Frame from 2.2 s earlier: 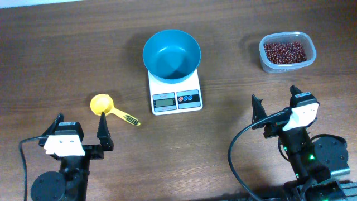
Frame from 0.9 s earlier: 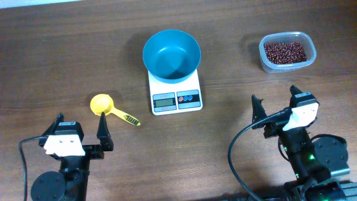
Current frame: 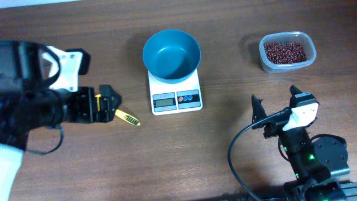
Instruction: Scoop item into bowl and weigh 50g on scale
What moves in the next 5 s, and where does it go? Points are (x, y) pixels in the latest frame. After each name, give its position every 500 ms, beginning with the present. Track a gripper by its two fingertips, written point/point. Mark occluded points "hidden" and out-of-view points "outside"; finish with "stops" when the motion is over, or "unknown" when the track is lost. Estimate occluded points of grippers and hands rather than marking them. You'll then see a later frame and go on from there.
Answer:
yellow measuring scoop: (111, 109) (111, 112) (111, 116) (112, 125) (122, 157) (124, 136) (144, 137) (145, 139) (146, 142) (176, 146) (225, 143)
robot's left gripper: (72, 94)/(112, 95) (66, 118)/(99, 98) (82, 125)/(101, 110) (91, 130)/(91, 130) (101, 165)/(101, 165) (114, 149)/(114, 149) (136, 146)/(136, 146) (137, 147)/(137, 147) (136, 150)/(136, 150) (127, 140)/(143, 122) (114, 159)/(141, 138)
robot's right gripper: (254, 96)/(290, 88) (254, 96)/(290, 88) (254, 96)/(290, 88) (254, 96)/(290, 88) (220, 156)/(218, 147) (215, 102)/(215, 104) (148, 136)/(158, 133) (153, 141)/(157, 140) (154, 143)/(155, 142) (176, 130)/(176, 130) (227, 147)/(227, 147)

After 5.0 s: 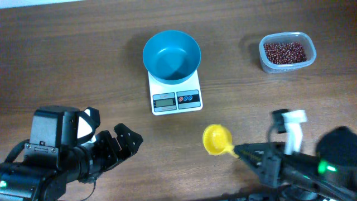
yellow measuring scoop: (225, 143) (313, 126) (342, 128) (345, 128) (347, 128) (347, 128) (348, 128) (348, 128) hidden (274, 26) (292, 23)
robot's left gripper: (114, 159)/(141, 138) (151, 125)/(178, 122) (189, 95)/(189, 95) (179, 94)/(179, 94) (182, 97)/(182, 97) (185, 103)/(185, 103) (154, 103)/(154, 103) (134, 98)/(135, 98) (54, 72)/(54, 72) (26, 84)/(66, 63) (26, 84)/(66, 63)
robot's right gripper: (227, 147)/(227, 147) (340, 139)/(340, 139) (356, 142)/(356, 142) outside outside outside outside outside (284, 1)/(284, 1) (273, 50)/(273, 50) (283, 37)/(283, 37)

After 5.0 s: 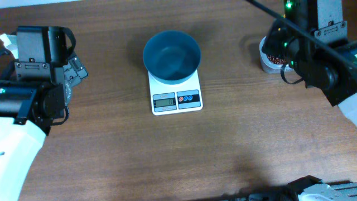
yellow measuring scoop: (292, 23) (293, 21) hidden hidden hidden hidden hidden (301, 51) (300, 53) (296, 55) (291, 56)
robot's left gripper: (26, 84)/(66, 63) (92, 73)/(128, 72) (115, 93)/(141, 117) (119, 85)/(143, 113) stops
robot's right gripper: (283, 37)/(283, 37) (286, 32)/(286, 32) (286, 33)/(287, 33) (286, 34)/(287, 34) (286, 43)/(287, 43) (289, 43)/(289, 43) (290, 45)/(291, 45) (299, 44)/(299, 44) (298, 50)/(298, 50) (288, 53)/(288, 53) (283, 55)/(283, 55)

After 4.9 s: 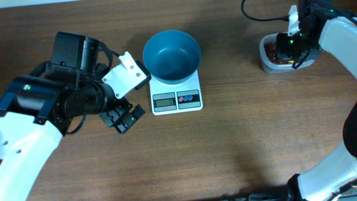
yellow measuring scoop: (292, 56) (288, 55) (287, 55) (288, 56) (294, 56) (293, 56) (302, 52) (306, 47) (304, 52) (287, 41) (235, 39)
robot's right gripper: (284, 54)/(284, 54) (287, 54)/(287, 54) (286, 59)/(286, 59) (291, 61)/(292, 61) (299, 60)/(299, 60) (297, 59)/(297, 59) (309, 57)/(309, 57) (315, 50)/(315, 51) (313, 55)/(313, 55) (314, 44)/(314, 45) (244, 44)/(244, 44)

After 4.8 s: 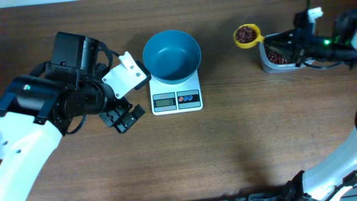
yellow measuring scoop: (252, 37) (200, 43) (185, 41) (185, 40) (188, 37) (191, 30) (183, 41) (186, 42) (185, 43) stops
robot's right gripper: (266, 41)/(266, 41) (215, 46)/(215, 46) (196, 43)/(196, 43) (196, 43)/(196, 43) (198, 41)/(198, 41) (201, 33)/(201, 33) (191, 42)/(191, 42) (194, 44)/(195, 44) (190, 47)/(190, 47) stops

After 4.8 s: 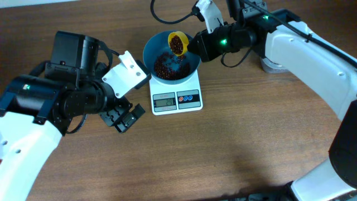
yellow measuring scoop: (182, 44) (182, 44) (182, 44) (180, 44) (184, 52) (184, 45) (184, 47) (186, 48) (187, 48) (186, 44) (185, 38)
robot's right gripper: (189, 47)/(189, 47) (191, 46)/(191, 46) (188, 47)/(188, 47) (184, 48)/(184, 48) (188, 55)/(188, 55) (189, 51)/(190, 51) (189, 51)/(189, 51) (190, 48)/(190, 47) (187, 48)/(187, 48) (190, 48)/(191, 48) (185, 43)/(185, 43)

